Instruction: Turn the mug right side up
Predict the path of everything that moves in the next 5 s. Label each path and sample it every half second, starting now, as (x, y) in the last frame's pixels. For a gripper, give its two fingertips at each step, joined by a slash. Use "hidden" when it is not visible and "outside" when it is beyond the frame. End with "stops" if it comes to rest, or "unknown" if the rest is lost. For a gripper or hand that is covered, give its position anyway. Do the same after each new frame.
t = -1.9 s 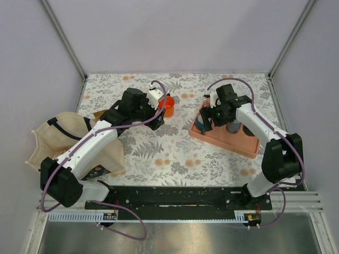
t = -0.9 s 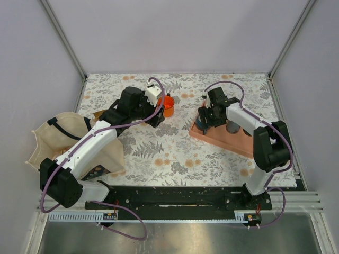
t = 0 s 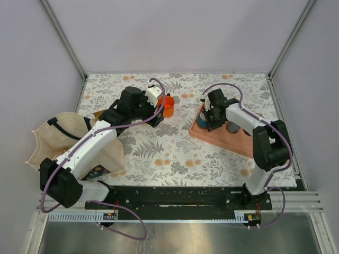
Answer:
blue mug: (203, 121) (190, 97) (176, 98) (176, 95) (177, 98) (188, 101) (187, 116) (181, 127) stops
robot's left gripper: (154, 110)/(163, 118) (153, 98)/(162, 111) (155, 90)/(162, 102) (170, 91)/(171, 94) (173, 92)/(173, 93) (184, 83)/(184, 84) (180, 112)/(180, 113) (172, 124)/(173, 124) (170, 127)/(174, 128) (173, 126)/(177, 135) (180, 133)/(178, 141)
robot's right gripper: (209, 130)/(210, 129) (197, 110)/(198, 110) (182, 111)/(183, 111) (181, 109)/(181, 110) (182, 107)/(188, 111) (222, 94)/(240, 90) (230, 105)/(249, 104) (228, 110)/(247, 110) (229, 110)/(247, 110) (229, 111)/(247, 111) (227, 113)/(245, 113)

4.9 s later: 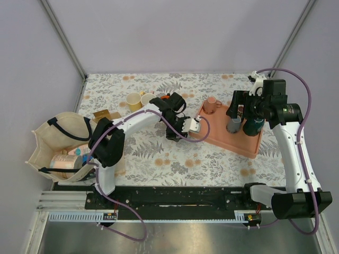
blue mug: (179, 129) (180, 127) (183, 117) (184, 111) stops
large dark green mug: (253, 125) (253, 125) (253, 125) (253, 125) (253, 125) (253, 125) (252, 126) (247, 131) (245, 133) (242, 136) (240, 138)
robot's left gripper: (180, 133)/(178, 141) (183, 128)/(182, 134) (188, 117)/(186, 122) (189, 111)/(187, 121) (186, 98)/(187, 112) (174, 115)/(180, 125) (170, 119)/(176, 130) (166, 121)/(171, 133) (166, 121)/(171, 133) (160, 125)/(164, 138) (158, 124)/(162, 137)
robot's right gripper: (227, 112)/(245, 113) (228, 114)/(246, 114) (228, 115)/(246, 115) (229, 116)/(246, 116) (243, 114)/(263, 114) (248, 110)/(265, 109) (248, 109)/(265, 108) (242, 124)/(255, 125) (237, 119)/(249, 119) (244, 126)/(247, 113) (244, 135)/(242, 119)

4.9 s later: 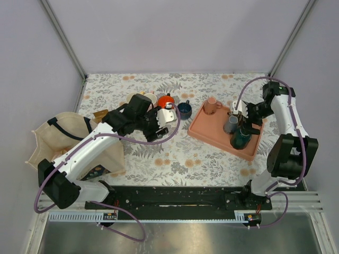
large dark green mug: (240, 138) (240, 139) (240, 140) (241, 139) (239, 139) (238, 138) (237, 136) (237, 136) (237, 136) (241, 137) (221, 103)
small grey mug: (230, 125) (230, 125) (230, 125) (230, 125) (230, 125) (230, 124) (229, 123) (229, 123) (229, 123) (226, 120) (225, 120)
robot's left gripper: (159, 124)/(162, 137) (158, 125)/(162, 138) (157, 124)/(161, 137) (158, 126)/(162, 139) (161, 123)/(165, 135) (160, 123)/(165, 136) (159, 124)/(163, 137) (158, 123)/(162, 136) (159, 121)/(163, 134) (161, 120)/(166, 133) (166, 108)/(171, 122)
robot's right gripper: (244, 135)/(243, 119) (243, 133)/(243, 118) (243, 142)/(241, 127) (241, 140)/(246, 130) (234, 133)/(246, 130) (243, 147)/(250, 135) (245, 148)/(249, 136) (252, 139)/(254, 128) (249, 142)/(250, 134) (251, 145)/(252, 143) (238, 103)/(239, 100)

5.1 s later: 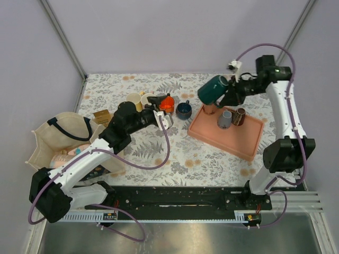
large dark green mug: (213, 90) (195, 102) (192, 102) (176, 105) (143, 118) (136, 125) (133, 128) stops
robot's left gripper: (168, 96)/(173, 111) (175, 90)/(179, 103) (184, 96)/(184, 102) (178, 100)/(179, 100) (130, 125)/(131, 125) (124, 127)/(125, 127) (125, 126)/(126, 126) (119, 125)/(128, 126) (120, 103)/(134, 108) (128, 110)/(145, 116) (130, 108)/(146, 114)
robot's right gripper: (219, 104)/(220, 103) (199, 114)/(200, 115) (193, 112)/(194, 114) (198, 101)/(203, 106) (210, 96)/(224, 95) (211, 100)/(225, 99) (212, 102)/(226, 100) (215, 104)/(230, 102) (229, 106)/(245, 103) (231, 106)/(245, 106) (237, 120)/(247, 120)

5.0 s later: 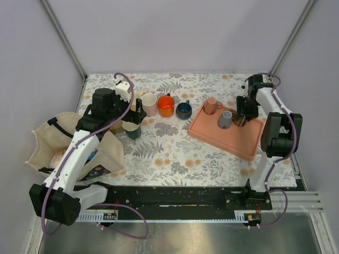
brown striped mug: (240, 119) (246, 121) (241, 128) (240, 128) (240, 128) (240, 129) (243, 125) (224, 109) (204, 94) (197, 93) (191, 89)
robot's left gripper: (130, 107)/(146, 113) (136, 102)/(151, 110) (159, 105)/(169, 121) (164, 102)/(173, 121) (159, 105)/(168, 123) (158, 104)/(168, 122) (160, 103)/(173, 118) (164, 97)/(178, 109) (179, 89)/(193, 94) (185, 87)/(196, 90) (184, 86)/(186, 86)
robot's right gripper: (238, 120)/(247, 121) (244, 121)/(254, 123) (241, 118)/(241, 118) (240, 131)/(251, 123) (243, 132)/(247, 122) (242, 127)/(242, 126) (250, 122)/(250, 121) (231, 108)/(232, 108) (209, 98)/(209, 98) (201, 96)/(202, 96) (194, 92)/(194, 92)

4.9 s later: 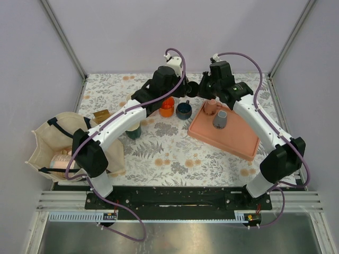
brown striped mug: (192, 89) (186, 89) (171, 112) (160, 126) (152, 124) (151, 126) (150, 128) stops
robot's left gripper: (184, 86)/(188, 87) (179, 88)/(180, 88) (165, 110)/(166, 110) (156, 121)/(157, 122) (149, 119)/(149, 120) (147, 122)/(148, 122) (146, 125)/(147, 125) (145, 124)/(147, 126) (141, 116)/(148, 121) (137, 96)/(152, 106) (134, 108)/(149, 118)
robot's right gripper: (195, 93)/(195, 93) (180, 93)/(192, 94) (200, 104)/(214, 105) (198, 109)/(211, 110) (197, 108)/(209, 110) (196, 108)/(209, 110) (196, 108)/(209, 110) (196, 108)/(209, 110) (199, 110)/(212, 111) (216, 105)/(233, 104) (213, 109)/(229, 107)

